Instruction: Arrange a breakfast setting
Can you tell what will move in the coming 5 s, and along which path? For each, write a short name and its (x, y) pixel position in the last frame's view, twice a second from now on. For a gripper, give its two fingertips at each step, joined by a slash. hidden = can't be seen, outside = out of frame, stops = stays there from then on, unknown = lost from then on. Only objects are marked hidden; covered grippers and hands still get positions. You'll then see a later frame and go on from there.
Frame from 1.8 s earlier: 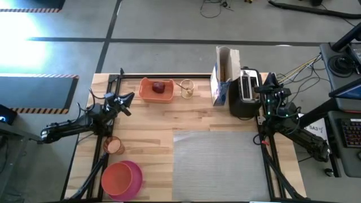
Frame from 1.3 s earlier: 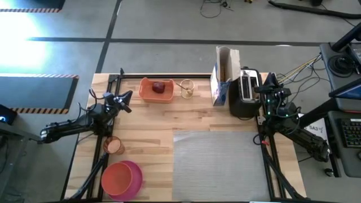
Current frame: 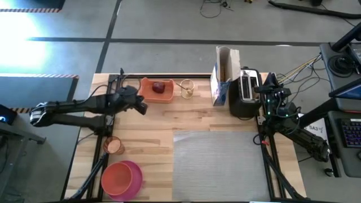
robot's left gripper: (143, 97)/(144, 97) (145, 99)/(146, 99) (143, 102)/(143, 103) (145, 99)/(145, 99) (148, 102)/(148, 103) (150, 100)/(151, 104) (154, 92)/(156, 98) (156, 95)/(157, 100) stops

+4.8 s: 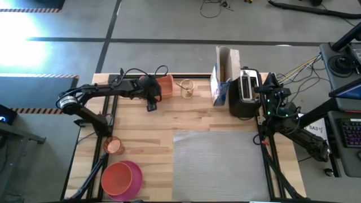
orange rectangular basket: (156, 86) (156, 86) (156, 90) (157, 96) (169, 109) (181, 121) (196, 132) (213, 143) (219, 149) (218, 152) (217, 156)
dark red fruit: hidden hidden hidden hidden hidden (180, 121) (189, 127) (203, 136) (209, 141) (209, 144) (209, 148)
robot's left gripper: (156, 94)/(158, 99) (156, 95)/(156, 96) (155, 98)/(155, 98) (157, 105)/(157, 105) (163, 115)/(163, 115) (175, 130)/(175, 130) (192, 144)/(192, 144) (208, 153)/(208, 153) (213, 160)/(213, 160) (211, 165)/(211, 166) (201, 165)/(199, 169)

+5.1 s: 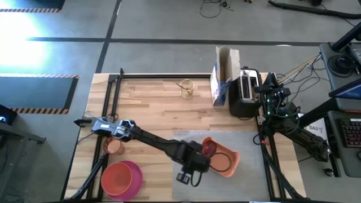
orange rectangular basket: (217, 156) (217, 156) (217, 156) (213, 154) (204, 150) (198, 148) (193, 146) stops
dark red fruit: (209, 148) (210, 149) (210, 149) (206, 147) (198, 142) (193, 140) (189, 138) stops
grey placemat: (219, 166) (219, 166) (219, 166) (215, 164) (205, 161) (198, 158) (193, 157) stops
robot's left gripper: (194, 165)/(193, 168) (185, 166)/(185, 166) (187, 167)/(187, 167) (181, 163)/(181, 164) (171, 154)/(171, 154) (166, 149)/(166, 149) (162, 151)/(162, 151) (162, 152)/(162, 152) (163, 150)/(163, 150) stops
robot's right gripper: (264, 73)/(266, 73) (264, 73)/(266, 73) (264, 73)/(266, 73) (264, 73)/(266, 73) (264, 73)/(266, 73) (264, 73)/(266, 73) (264, 73)/(266, 73) (253, 75)/(255, 75) (252, 75)/(253, 75) (248, 77)/(249, 76) (241, 92)/(243, 91)

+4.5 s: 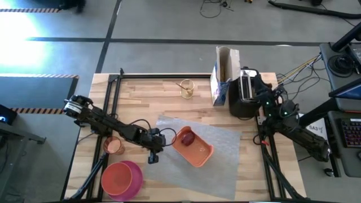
orange rectangular basket: (192, 147) (192, 147) (192, 147) (192, 147) (192, 147) (192, 147) (192, 147) (192, 147) (192, 144) (191, 141) (190, 135)
dark red fruit: (188, 138) (188, 138) (188, 138) (188, 138) (188, 138) (188, 138) (188, 138) (188, 138) (187, 137) (185, 134) (184, 128)
grey placemat: (193, 157) (193, 157) (193, 157) (193, 157) (193, 157) (193, 157) (193, 157) (193, 157) (193, 154) (193, 150) (192, 144)
robot's left gripper: (164, 150)/(164, 150) (164, 149)/(164, 149) (165, 143)/(165, 144) (166, 140)/(166, 140) (167, 136)/(167, 136) (168, 138)/(168, 138) (168, 142)/(168, 142) (168, 145)/(168, 145) (168, 145)/(168, 145) (166, 145)/(166, 145) (164, 138)/(164, 138)
robot's right gripper: (248, 77)/(249, 76) (241, 92)/(243, 91) (233, 101)/(234, 100) (230, 111)/(231, 109) (228, 133)/(229, 130) (228, 148)/(230, 146) (229, 154)/(231, 152) (228, 154)/(230, 151) (226, 149)/(228, 147) (224, 142)/(225, 139) (223, 136)/(225, 133)

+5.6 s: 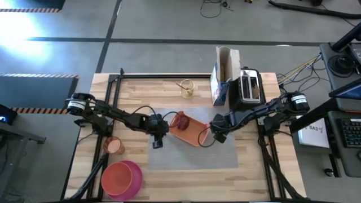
orange rectangular basket: (189, 129) (189, 128) (187, 126) (186, 126) (186, 126) (189, 125) (193, 123) (199, 124) (213, 136) (234, 154) (249, 167)
dark red fruit: (183, 122) (183, 122) (181, 121) (180, 121) (180, 121) (183, 119) (187, 117) (194, 117) (211, 128) (235, 145) (253, 160)
robot's left gripper: (164, 134)/(164, 134) (164, 133)/(164, 133) (164, 130)/(164, 130) (165, 132)/(165, 132) (164, 140)/(164, 141) stops
robot's right gripper: (223, 128)/(225, 126) (224, 129)/(226, 126) (224, 130)/(226, 127) (212, 134)/(213, 131) (205, 140)/(204, 136) (200, 141)/(199, 137) (200, 141)/(198, 138) (200, 139)/(200, 139) (211, 149)/(211, 149) (229, 173)/(229, 173) (250, 194)/(250, 194)

